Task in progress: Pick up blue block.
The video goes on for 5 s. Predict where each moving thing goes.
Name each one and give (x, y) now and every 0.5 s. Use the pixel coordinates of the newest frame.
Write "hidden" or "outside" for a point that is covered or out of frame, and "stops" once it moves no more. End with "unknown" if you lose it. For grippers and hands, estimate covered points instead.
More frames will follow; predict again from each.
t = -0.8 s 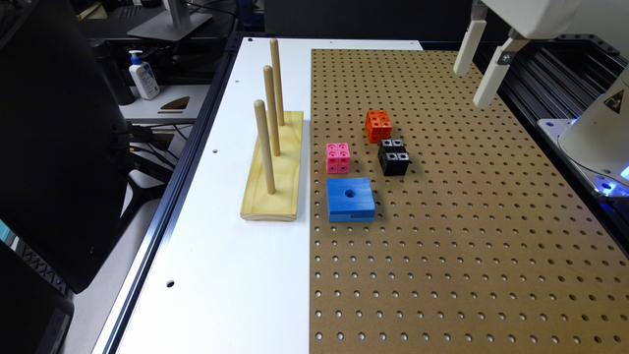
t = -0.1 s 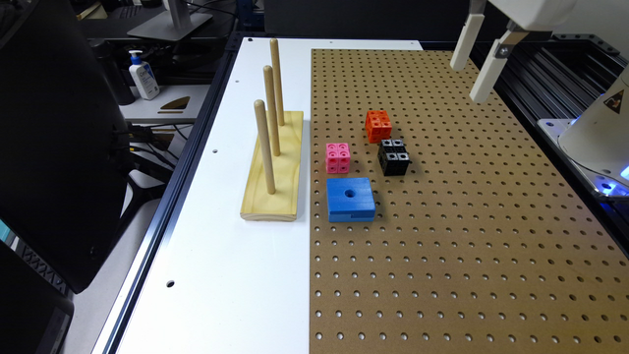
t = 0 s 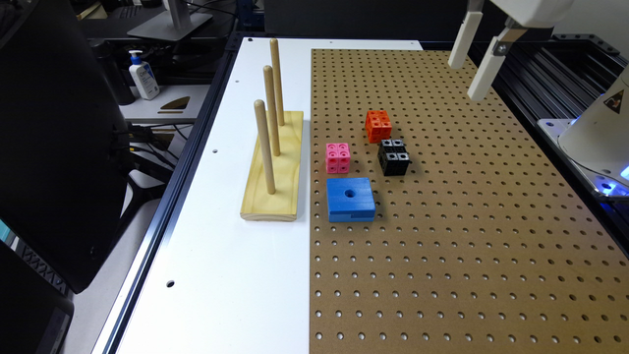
gripper: (463, 69) (441, 76) (425, 82) (396, 96) (389, 106) (375, 125) (356, 144) (351, 155) (347, 171) (344, 182) (340, 185)

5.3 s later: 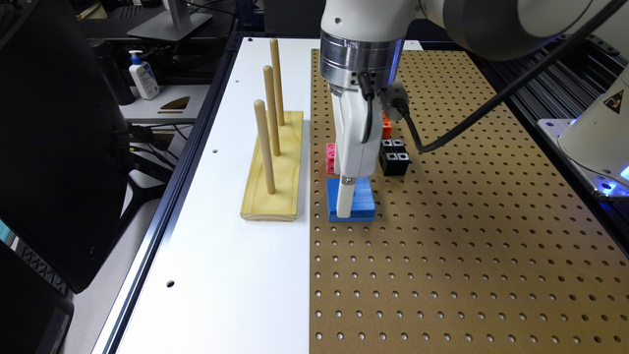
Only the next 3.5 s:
blue square block with hole: (351, 200) (351, 200) (351, 200) (351, 199) (350, 195) (350, 181) (354, 159) (360, 135)
gripper: (339, 184) (340, 185) (341, 194) (342, 198) (341, 196) (341, 178) (345, 158) (350, 133)

